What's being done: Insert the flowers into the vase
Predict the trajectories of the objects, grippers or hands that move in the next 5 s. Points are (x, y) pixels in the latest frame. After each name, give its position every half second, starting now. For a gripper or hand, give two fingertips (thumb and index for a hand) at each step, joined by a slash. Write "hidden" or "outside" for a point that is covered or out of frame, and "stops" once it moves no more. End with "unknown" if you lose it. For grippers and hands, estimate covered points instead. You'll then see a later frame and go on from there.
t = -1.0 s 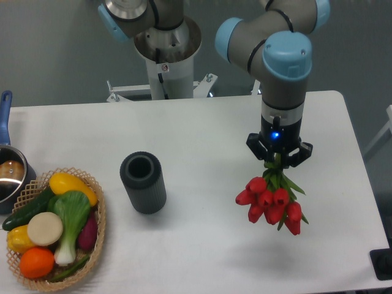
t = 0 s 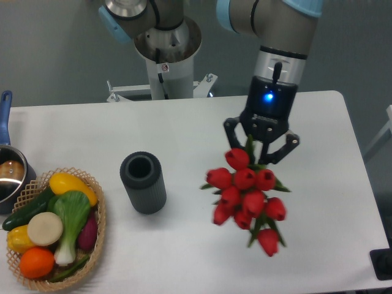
red tulip bouquet: (247, 196) (194, 176) (161, 147) (136, 129) (126, 127) (132, 148) (135, 164) (136, 162) (132, 161) stops
yellow banana: hidden hidden hidden hidden hidden hidden hidden hidden (139, 292) (97, 263) (115, 201)
human hand: outside outside outside outside outside outside outside outside outside (101, 292)/(113, 281) (111, 221)/(127, 210)
gripper: (249, 178)/(249, 178) (196, 173)/(196, 173) (161, 155)/(161, 155) (131, 145)/(131, 145) (124, 143)/(124, 143) (129, 158)/(128, 157) (134, 174)/(132, 171) (136, 174)/(129, 164) (158, 179)/(134, 148) (177, 167)/(150, 139) (236, 144)/(202, 129)

